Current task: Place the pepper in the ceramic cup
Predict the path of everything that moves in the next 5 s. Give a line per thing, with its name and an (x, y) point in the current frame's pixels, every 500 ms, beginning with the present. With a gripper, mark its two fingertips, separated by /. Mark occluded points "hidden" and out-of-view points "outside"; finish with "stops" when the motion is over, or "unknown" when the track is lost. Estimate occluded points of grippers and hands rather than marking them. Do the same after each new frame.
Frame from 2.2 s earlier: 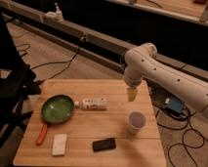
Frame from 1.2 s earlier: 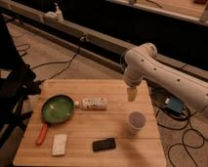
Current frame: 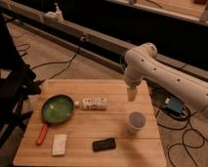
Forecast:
robot's right gripper: (131, 102)/(125, 82) (125, 99)/(120, 79) (113, 102)/(105, 82) (97, 111)/(82, 93) (91, 118)/(73, 101) (86, 119)/(67, 104) (70, 120)/(49, 109) (53, 124)/(28, 116) (53, 125)/(28, 118) (51, 131)/(26, 127) (51, 136)/(28, 131)

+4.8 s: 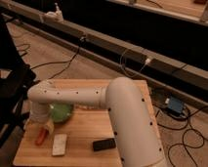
red pepper: (42, 135) (42, 135) (43, 135) (37, 127) (35, 116) (41, 106) (54, 99) (54, 99) (61, 93) (74, 89) (87, 91)
robot's right gripper: (51, 135)/(27, 130) (50, 137)/(32, 133) (44, 135)/(40, 134) (40, 129)/(39, 128) (37, 116)/(35, 116) (46, 104)/(45, 103) (58, 100)/(57, 99) (57, 100)/(56, 99) (66, 94)/(65, 93) (79, 90)/(78, 88) (92, 94)/(92, 92)

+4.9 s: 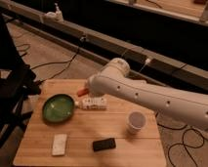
red pepper: (87, 91) (88, 93) (98, 97) (110, 97) (120, 103) (124, 105) (127, 107) (132, 111) (134, 115) (135, 119) (137, 123)
robot's right gripper: (91, 92)/(90, 91) (92, 94)/(92, 92) (101, 99)/(101, 97) (113, 99)/(113, 98) (124, 105)/(124, 103) (125, 106)/(125, 105) (127, 107)/(128, 106) (132, 119)/(134, 107) (138, 126)/(142, 109) (139, 126)/(143, 109) (139, 119)/(144, 101)

